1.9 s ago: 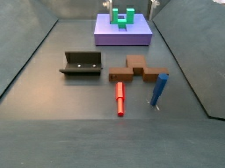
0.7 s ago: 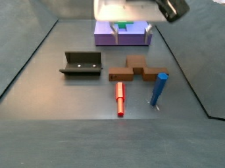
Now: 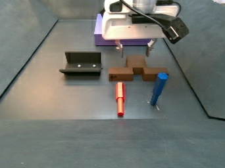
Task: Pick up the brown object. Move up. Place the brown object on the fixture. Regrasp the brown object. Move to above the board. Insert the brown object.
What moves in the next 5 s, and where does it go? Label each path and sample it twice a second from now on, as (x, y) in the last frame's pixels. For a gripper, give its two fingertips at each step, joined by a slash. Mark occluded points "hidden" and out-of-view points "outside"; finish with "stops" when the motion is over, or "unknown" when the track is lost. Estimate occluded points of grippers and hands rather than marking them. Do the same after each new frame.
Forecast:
brown T-shaped block: (137, 69) (137, 69) (137, 69) (138, 69) (139, 69) (139, 68) (140, 60) (140, 55) (135, 53) (119, 45) (104, 41)
gripper: (121, 56)/(145, 55) (122, 58)/(145, 58) (123, 60)/(146, 59) (130, 61)/(140, 61) (129, 60)/(139, 60) (130, 60)/(140, 60) (129, 59)/(139, 59) (130, 47)/(141, 46) (126, 45)/(136, 45) (112, 35)/(124, 36) (98, 28)/(110, 30)

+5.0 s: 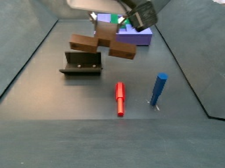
brown T-shaped block: (104, 41) (92, 41) (92, 48) (84, 49) (76, 49) (79, 54) (81, 56) (83, 58) stops
gripper: (98, 28)/(110, 30) (88, 27)/(100, 28) (86, 35)/(98, 35) (78, 32)/(89, 33) (72, 34)/(84, 34) (75, 38)/(87, 39) (77, 41)/(88, 42) (71, 43)/(96, 44) (67, 27)/(94, 30) (65, 14)/(92, 18) (61, 14)/(88, 15)

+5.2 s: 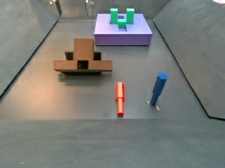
brown T-shaped block: (83, 58) (83, 58) (83, 58) (83, 58) (83, 58) (83, 58) (84, 58) (85, 58) (87, 57) (87, 47) (84, 31)
gripper: (59, 13)/(86, 14) (57, 17)/(85, 17) (59, 22)/(87, 21) (66, 25)/(93, 24) (72, 34)/(98, 33) (73, 40)/(98, 39) (74, 45)/(99, 43) (79, 48)/(95, 47) (81, 47)/(93, 46) stops

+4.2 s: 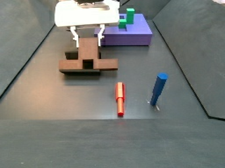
brown T-shaped block: (88, 57) (85, 41) (83, 24) (81, 11) hidden hidden hidden hidden hidden hidden hidden
gripper: (83, 47)/(94, 47) (83, 47)/(94, 47) (80, 42)/(92, 41) outside outside outside outside outside outside outside outside

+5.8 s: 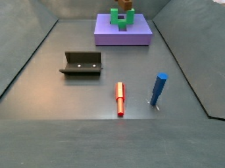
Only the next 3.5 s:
brown T-shaped block: (124, 1) (122, 5) (122, 10) (122, 16) (121, 17) (121, 18) (122, 18) (122, 20)
gripper: outside outside outside (121, 0)/(121, 3) (121, 3)/(121, 5) (120, 3)/(119, 5) (122, 4)/(122, 6) (120, 4)/(120, 7)

